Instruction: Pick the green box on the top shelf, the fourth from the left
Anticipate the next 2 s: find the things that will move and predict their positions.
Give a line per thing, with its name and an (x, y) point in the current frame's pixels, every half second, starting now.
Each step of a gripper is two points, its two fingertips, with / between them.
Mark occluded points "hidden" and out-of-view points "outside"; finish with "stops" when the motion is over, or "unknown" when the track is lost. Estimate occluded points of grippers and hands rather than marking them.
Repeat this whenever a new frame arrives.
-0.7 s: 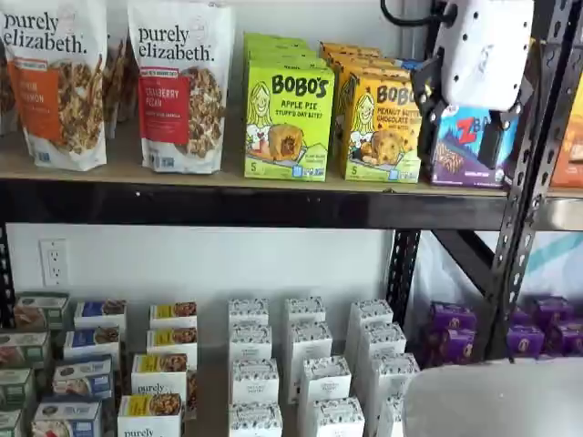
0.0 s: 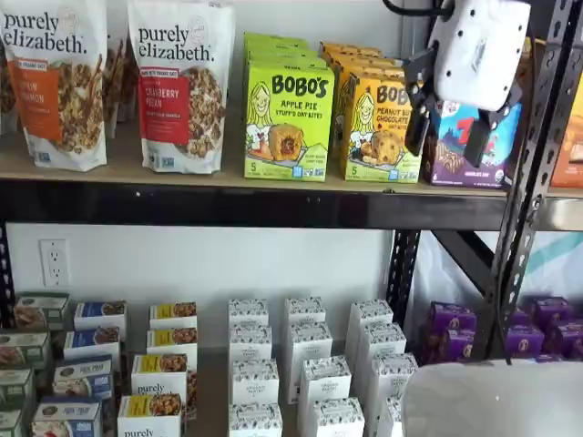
robot gripper: (413, 153)/(474, 165) (385, 145)/(445, 154) (361, 123)/(420, 133) (338, 101)/(395, 113) (323, 88)/(380, 100)

